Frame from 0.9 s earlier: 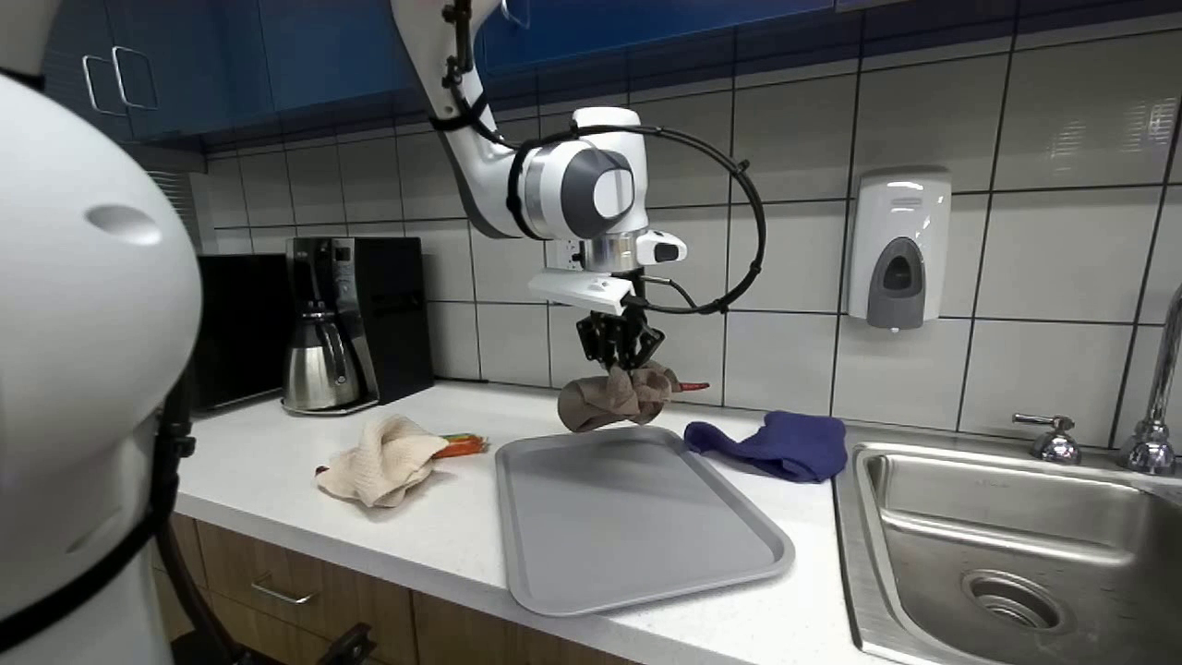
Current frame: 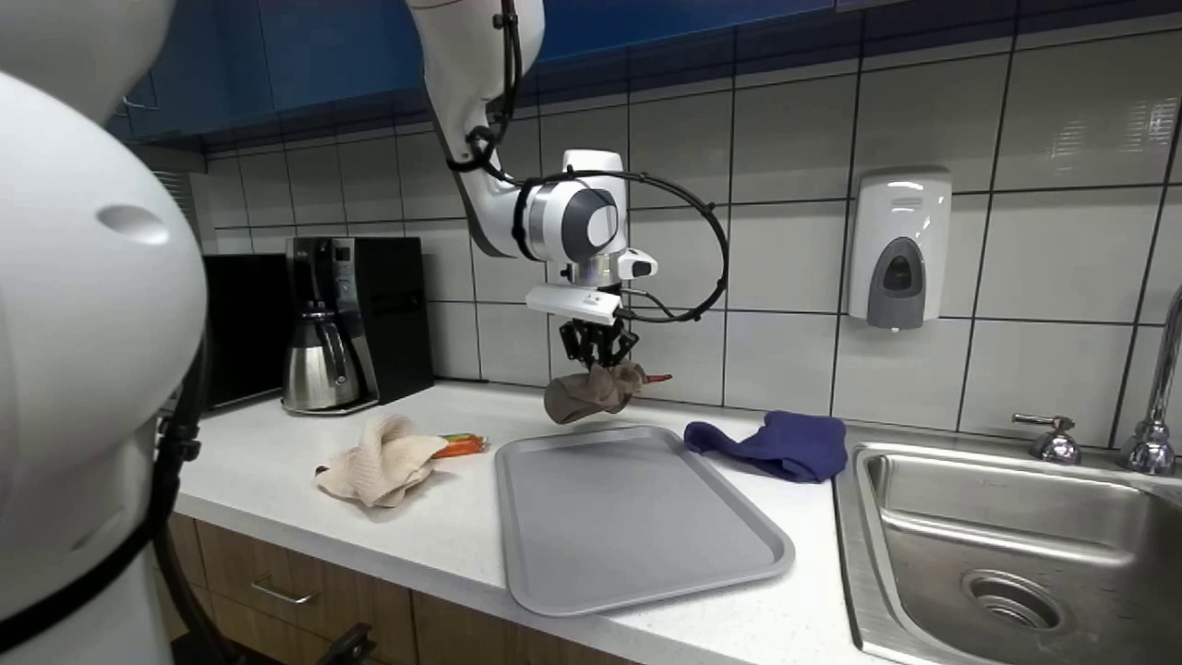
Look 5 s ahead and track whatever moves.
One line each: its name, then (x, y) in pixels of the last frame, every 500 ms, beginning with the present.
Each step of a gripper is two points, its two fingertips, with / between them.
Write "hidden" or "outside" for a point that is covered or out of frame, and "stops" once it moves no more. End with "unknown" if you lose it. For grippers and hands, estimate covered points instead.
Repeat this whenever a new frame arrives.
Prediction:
brown cloth bundle with red tip: (597, 392) (579, 396) (569, 401) (563, 404) (556, 406) stops
gripper: (603, 383)/(597, 382) (587, 387)/(581, 385) (577, 391)/(571, 390) (570, 400)/(564, 399) (566, 407)/(561, 406) (562, 406)/(556, 404) (575, 409)/(547, 403) (585, 407)/(543, 398) (590, 406)/(548, 397) (586, 404)/(542, 396) (578, 403)/(533, 394)

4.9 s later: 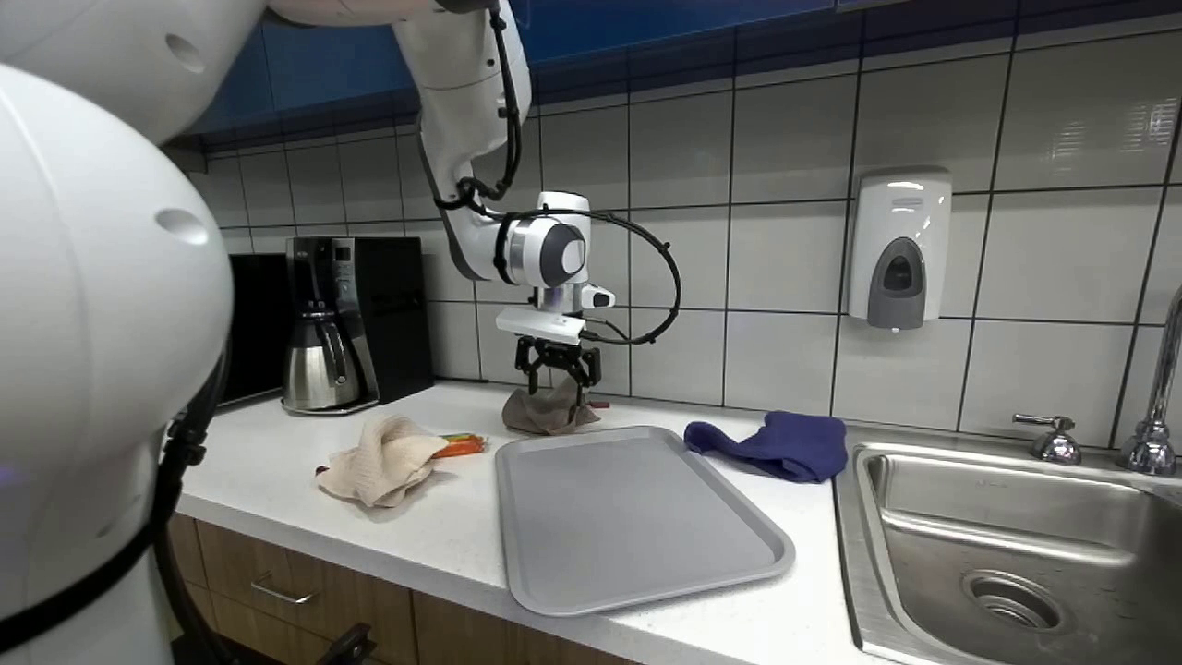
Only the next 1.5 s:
gripper: (579, 403)/(534, 394) (571, 401)/(524, 392) (561, 398)/(511, 389) (549, 394)/(496, 385)

